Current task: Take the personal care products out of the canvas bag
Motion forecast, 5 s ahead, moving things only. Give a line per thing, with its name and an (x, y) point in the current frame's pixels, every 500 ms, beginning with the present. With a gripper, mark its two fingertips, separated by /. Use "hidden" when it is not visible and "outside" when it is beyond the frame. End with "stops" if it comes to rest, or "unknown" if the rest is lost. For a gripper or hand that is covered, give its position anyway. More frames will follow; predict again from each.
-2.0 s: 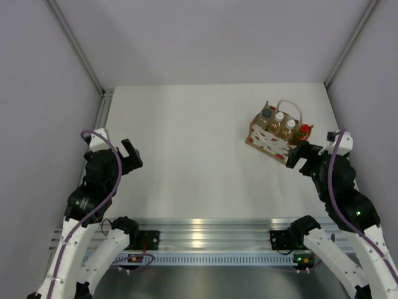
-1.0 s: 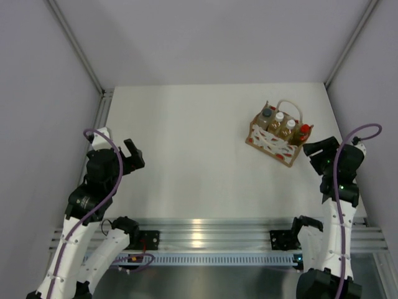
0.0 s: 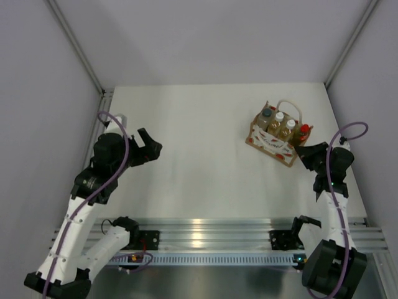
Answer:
robot's left gripper: (141, 151)/(161, 145) (232, 127)/(255, 133) (281, 126)/(299, 137) (303, 121)/(318, 131) (303, 124)/(316, 133) (302, 125)/(309, 129) (303, 125)/(310, 130) (302, 126)/(309, 131) (306, 121)/(312, 125) (327, 61)/(327, 61) (313, 94)/(325, 101)

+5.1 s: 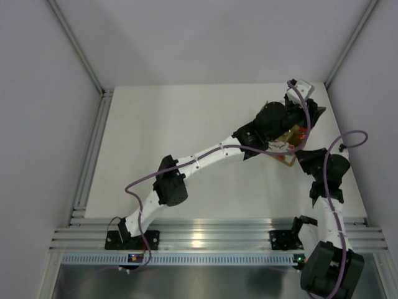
robot's left gripper: (311, 100)/(323, 107) (302, 110)/(315, 118) (303, 118)/(315, 126) (302, 125)/(311, 131) (303, 125)/(310, 130) (304, 125)/(311, 130) (304, 126)/(311, 131) (305, 127)/(312, 131) (307, 127)/(313, 132) (308, 126)/(315, 131) (309, 125)/(316, 130)
robot's right gripper: (296, 151)/(297, 152) (297, 151)/(297, 152) (297, 151)/(297, 152) (297, 151)/(297, 152) (297, 151)/(297, 152) (297, 151)/(298, 153) (297, 150)/(299, 154) (296, 150)/(299, 155) (294, 148)/(303, 164) stops

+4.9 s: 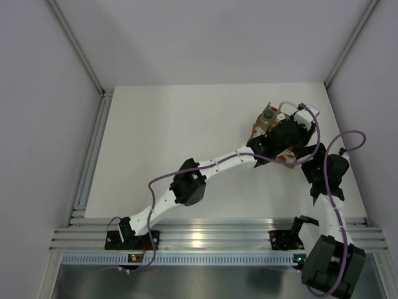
yellow bottle with red cap: (300, 140) (301, 138) (302, 132) (304, 123) (299, 113) (267, 108) (219, 118) (212, 125) (215, 133) stops
robot's left gripper: (308, 125)/(315, 130) (310, 122)/(317, 127) (313, 115)/(320, 120) (318, 97)/(326, 102) (312, 84)/(320, 90) (277, 80)/(285, 86) (214, 89)/(222, 91) (208, 102)/(215, 104) (213, 113)/(220, 115) (213, 106)/(234, 111) (277, 84)/(300, 94)

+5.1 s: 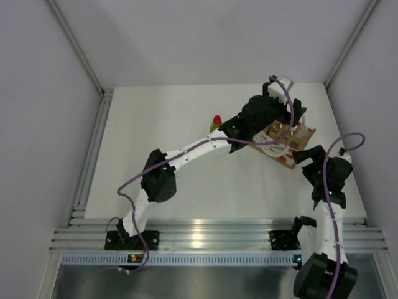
amber bottle with white cap: (287, 138) (287, 138) (287, 138) (287, 138) (287, 138) (287, 138) (288, 138) (289, 136) (293, 126) (284, 112) (232, 97)
robot's left gripper: (285, 97)/(305, 108) (289, 117)/(303, 126) (293, 120)/(305, 128) (289, 124)/(298, 130) (290, 123)/(297, 127) (290, 123)/(297, 127) (294, 127)/(300, 132) (296, 124)/(303, 128) (298, 109)/(306, 114) (291, 89)/(300, 93) (248, 70)/(257, 74)

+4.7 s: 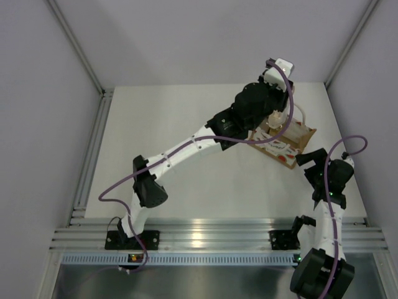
amber bottle with white cap: (280, 107) (206, 92) (180, 107) (183, 129) (186, 136) (187, 138) hidden (187, 138) stops
robot's left gripper: (281, 81)/(290, 86) (211, 68)/(219, 70) (165, 86)/(174, 85) (177, 114)/(184, 114) (183, 122)/(190, 122) (180, 109)/(199, 109) (241, 94)/(263, 102) (280, 112)/(299, 123) (277, 114)/(296, 122) (276, 110)/(293, 116) (279, 112)/(293, 118)

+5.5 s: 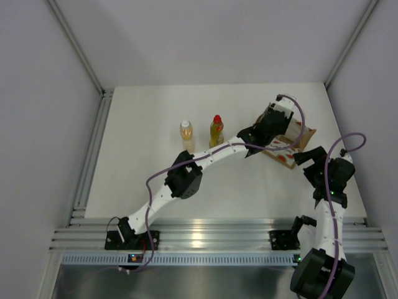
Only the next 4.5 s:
amber bottle with white cap: (276, 131) (276, 131) (280, 133) (284, 134) (286, 122) (267, 100) (193, 93) (156, 108) (159, 129) (160, 133)
robot's left gripper: (279, 117)/(287, 120) (280, 117)/(286, 120) (282, 120)/(289, 123) (288, 123)/(295, 127) (292, 105)/(299, 109) (271, 73)/(280, 77) (183, 61)/(192, 61) (148, 87)/(155, 86) (151, 111)/(158, 110) (151, 118)/(159, 117)

